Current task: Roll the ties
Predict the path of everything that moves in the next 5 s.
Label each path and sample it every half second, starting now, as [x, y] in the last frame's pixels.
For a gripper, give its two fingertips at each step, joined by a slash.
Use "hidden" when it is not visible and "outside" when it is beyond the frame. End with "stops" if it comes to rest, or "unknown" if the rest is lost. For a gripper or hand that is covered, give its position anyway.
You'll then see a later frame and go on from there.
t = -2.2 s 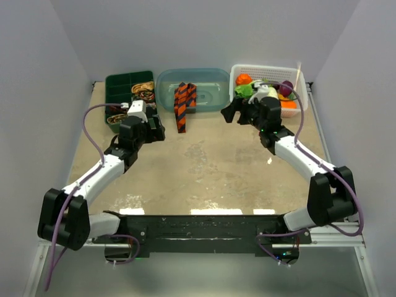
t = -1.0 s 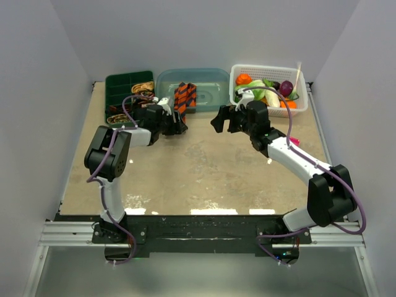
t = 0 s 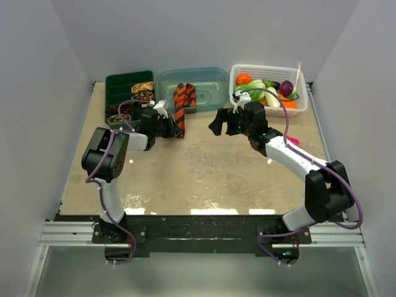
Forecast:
orange and navy striped tie: [183, 105] [182, 108] [182, 108] [182, 108] [182, 108] [182, 108] [182, 105] [182, 101] [183, 99] [183, 97] [179, 80]
robot's left gripper: [180, 130]/[182, 130] [178, 138]/[182, 137] [177, 142]/[183, 141] [173, 145]/[179, 145] [167, 146]/[174, 145] [165, 149]/[171, 148] [164, 144]/[171, 143] [170, 136]/[177, 133] [175, 119]/[179, 117] [178, 114]/[178, 114] [168, 62]/[168, 62]
robot's right gripper: [209, 126]/[226, 123] [192, 131]/[206, 130] [175, 133]/[187, 135] [174, 130]/[185, 131] [170, 128]/[180, 128] [175, 133]/[178, 133] [176, 127]/[176, 128] [177, 108]/[177, 109] [177, 110]/[177, 110] [176, 108]/[179, 111] [182, 99]/[190, 106]

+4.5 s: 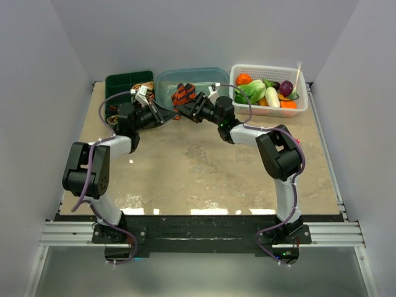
orange and navy striped tie: [183, 97] [178, 79] [153, 83] [157, 114] [161, 141] [164, 149] [181, 155] [201, 160] [201, 163] [223, 162] [225, 164]
robot's left gripper: [178, 113]/[178, 113] [166, 57]/[166, 57] [141, 45]/[141, 45] [145, 72]/[145, 72] [147, 107]/[147, 107] [148, 116]/[148, 116] [153, 121]/[153, 121] [156, 126]/[156, 126] [154, 132]/[154, 132] [159, 140]/[159, 140] [159, 150]/[159, 150]
robot's right gripper: [176, 108]/[179, 112] [182, 101]/[191, 109] [186, 115]/[195, 125] [168, 127]/[179, 135] [158, 151]/[174, 147] [170, 154]/[171, 154] [224, 143]/[224, 143] [217, 142]/[217, 142] [215, 158]/[215, 158] [252, 161]/[252, 161] [226, 148]/[226, 148]

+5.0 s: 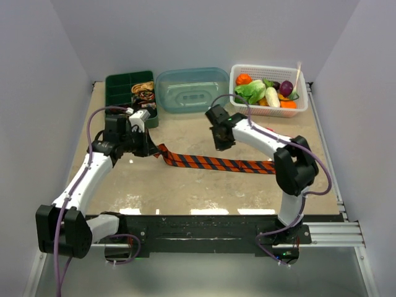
robot's left gripper: [159, 150]/[159, 150] [151, 160]/[151, 160] [144, 164]/[144, 164] [134, 161]/[147, 161] [127, 144]/[146, 144] [129, 143]/[147, 143] [129, 143]/[148, 143] [129, 143]/[148, 143] [124, 157]/[141, 153] [122, 162]/[135, 154] [129, 166]/[138, 160]
robot's right gripper: [222, 149]/[222, 149] [217, 162]/[217, 162] [225, 165]/[225, 165] [219, 161]/[223, 159] [202, 171]/[217, 157] [206, 174]/[219, 160] [207, 172]/[215, 164] [209, 170]/[215, 164] [192, 162]/[202, 154] [168, 155]/[170, 154] [151, 152]/[151, 152]

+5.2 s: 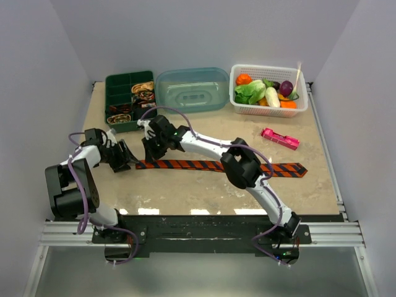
robot's left gripper: [130, 167]/[138, 161] [133, 166]/[140, 161] [133, 166]/[140, 161] [133, 165]/[140, 160] [135, 163]/[139, 160] [138, 160]/[138, 160] [137, 155]/[138, 155] [142, 155]/[142, 155] [147, 153]/[148, 153] stops

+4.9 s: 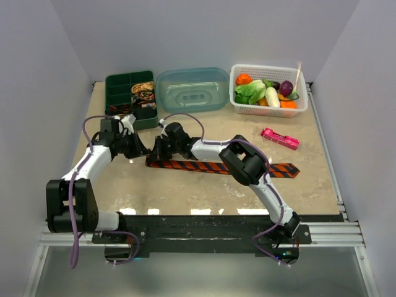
robot's left gripper: [149, 153]/[150, 153] [148, 160]/[149, 160] [147, 160]/[147, 160] [146, 158]/[146, 157] [146, 157]/[146, 157] [145, 156]/[146, 156] [145, 157]/[145, 157] [150, 160]/[150, 159] [154, 162]/[154, 162] [154, 163]/[158, 161] [157, 163]/[157, 163]
robot's right gripper: [148, 161]/[148, 161] [150, 162]/[150, 162] [152, 162]/[152, 162] [155, 160]/[155, 160] [146, 164]/[146, 164] [143, 163]/[143, 163] [148, 162]/[148, 162] [155, 162]/[155, 162] [162, 156]/[162, 156] [162, 156]/[162, 156] [157, 160]/[157, 160]

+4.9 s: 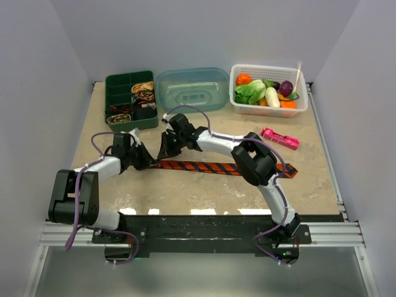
robot's left gripper: [157, 163]/[157, 163] [156, 163]/[157, 163] [138, 157]/[147, 152] [142, 167]/[148, 162] [145, 165]/[148, 163] [147, 163]/[148, 163] [145, 158]/[146, 158] [147, 156]/[148, 156] [150, 155]/[151, 155] [153, 154]/[154, 154] [154, 154]/[155, 154]

